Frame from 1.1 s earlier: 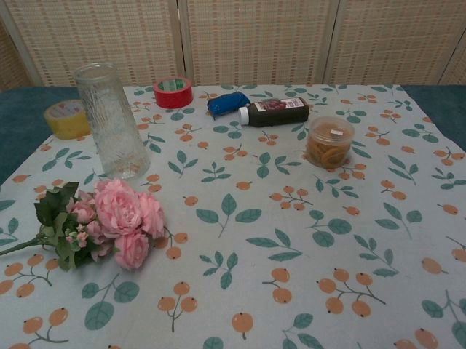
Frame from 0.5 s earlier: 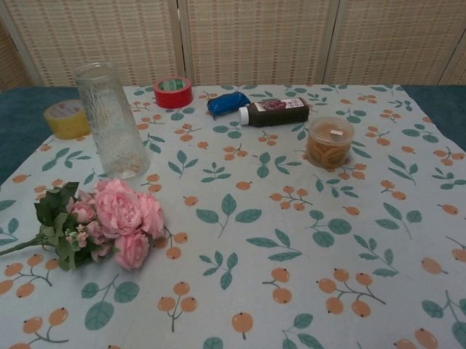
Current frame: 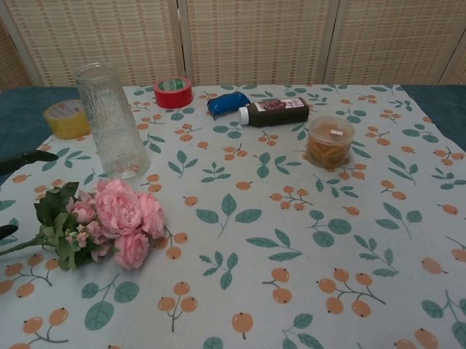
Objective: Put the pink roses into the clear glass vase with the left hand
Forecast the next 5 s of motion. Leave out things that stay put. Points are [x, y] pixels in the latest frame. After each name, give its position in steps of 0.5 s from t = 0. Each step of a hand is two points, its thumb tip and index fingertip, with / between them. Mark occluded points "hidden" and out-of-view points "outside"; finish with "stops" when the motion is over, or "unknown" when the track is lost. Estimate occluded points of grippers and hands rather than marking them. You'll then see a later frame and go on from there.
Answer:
pink rose bouquet: [96, 225] [98, 226] [99, 228] [87, 183] [16, 20] hidden [28, 9] [49, 6] [80, 7] [85, 8] [86, 23]
left robot hand: [17, 228]/[57, 157] [73, 261]/[116, 187] [116, 257]/[137, 203] [98, 201]/[111, 145] outside outside outside outside outside outside [92, 2]/[73, 0]

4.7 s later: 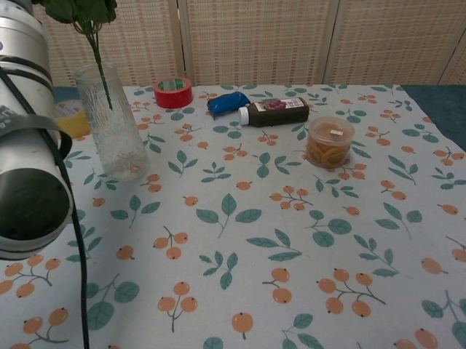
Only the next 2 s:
pink rose bouquet: [86, 12] [86, 31] [111, 34] [113, 41] [111, 40]
left robot hand: outside [92, 2]/[73, 0] [80, 3]/[52, 0] [82, 41]/[37, 0] [86, 80]/[54, 30]

